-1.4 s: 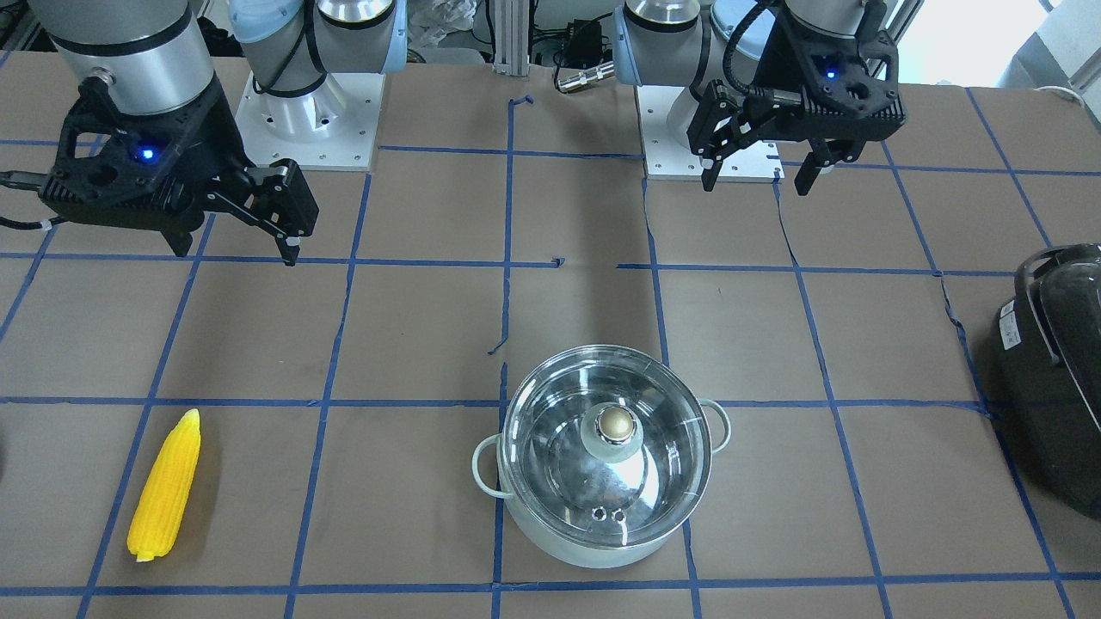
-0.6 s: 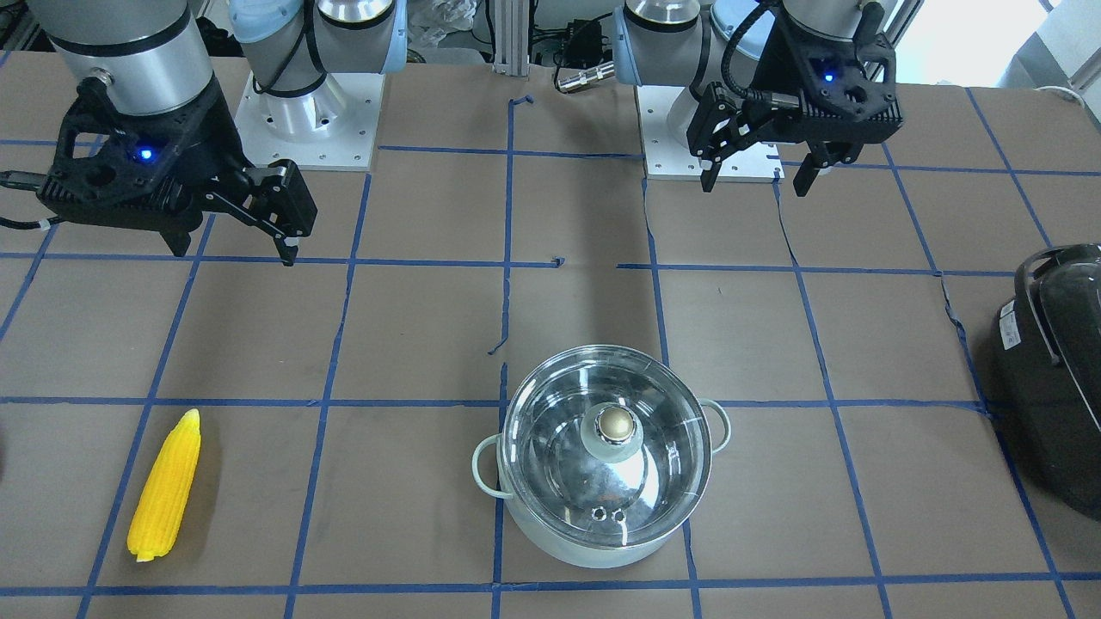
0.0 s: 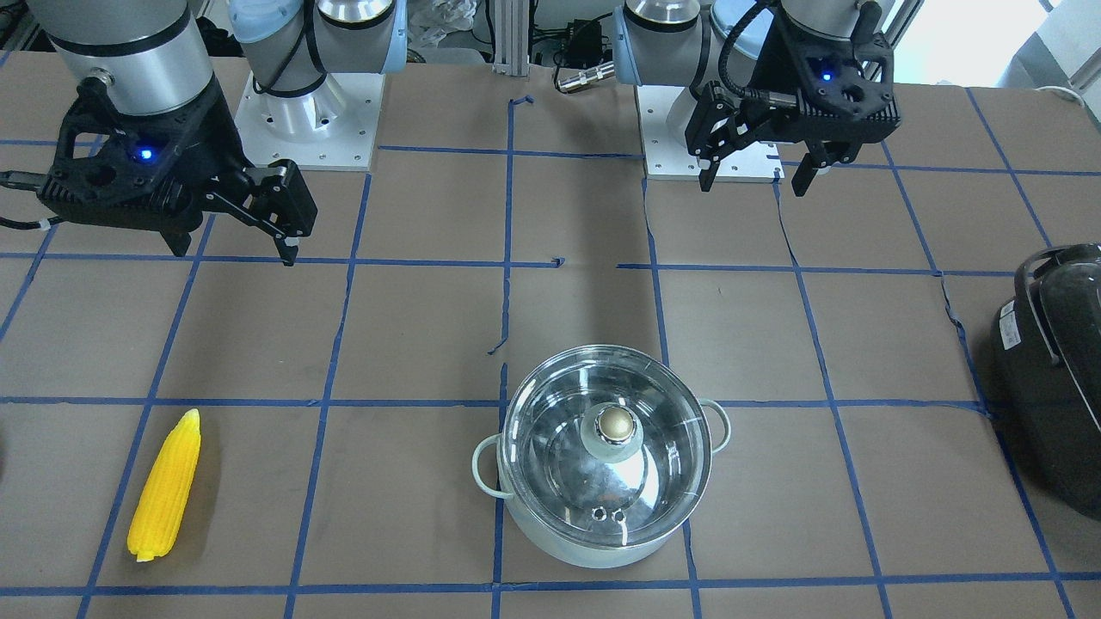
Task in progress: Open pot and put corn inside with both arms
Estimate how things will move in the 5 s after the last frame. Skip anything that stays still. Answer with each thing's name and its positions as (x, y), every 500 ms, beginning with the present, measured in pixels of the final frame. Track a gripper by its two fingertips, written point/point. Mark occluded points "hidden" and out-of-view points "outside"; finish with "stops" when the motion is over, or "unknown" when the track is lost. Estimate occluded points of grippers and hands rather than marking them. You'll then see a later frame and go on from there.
robot's left gripper: (792, 191)/(707, 187) (791, 191)/(706, 187) (790, 191)/(705, 186) (789, 191)/(704, 187) (789, 191)/(704, 187) (790, 199)/(703, 196) (744, 295)/(654, 289) (668, 419)/(586, 412) (657, 435)/(579, 429) (639, 436)/(569, 430) (620, 436)/(579, 431)
robot's right gripper: (286, 258)/(186, 249) (287, 258)/(187, 249) (286, 258)/(187, 249) (286, 258)/(187, 249) (286, 258)/(186, 249) (286, 258)/(186, 249) (286, 258)/(186, 250) (240, 268)/(138, 262) (145, 326)/(50, 318) (154, 453)/(73, 446) (193, 487)/(121, 482)

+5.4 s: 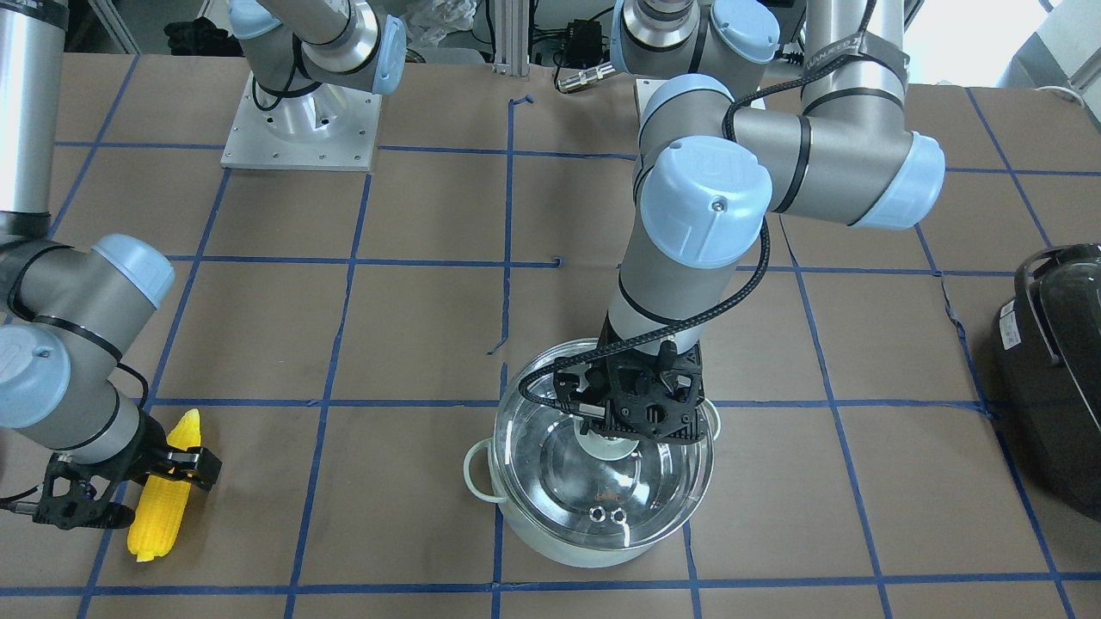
glass pot lid: (606, 442) (734, 438) (857, 434) (868, 443) (859, 437) (849, 430) stops
yellow corn cob: (165, 487) (164, 497) (168, 508) (273, 519) (401, 496) (532, 472) (605, 458) (599, 460) stops
robot's left gripper: (631, 432)/(588, 427) (767, 428)/(722, 425) (887, 428)/(845, 422) (891, 433)/(855, 428) (877, 418)/(846, 416) (878, 416)/(846, 414) (900, 408)/(846, 405) (955, 356)/(885, 350) (952, 260)/(860, 245) (871, 230)/(776, 211) (838, 231)/(748, 214)
robot's right gripper: (207, 484)/(145, 480) (194, 484)/(163, 482) (190, 498)/(163, 498) (370, 501)/(339, 506) (580, 475)/(551, 478) (628, 448)/(600, 454) (624, 406)/(563, 419) (513, 360)/(426, 367) (291, 289)/(184, 279) (249, 251)/(144, 246) (262, 244)/(159, 241)

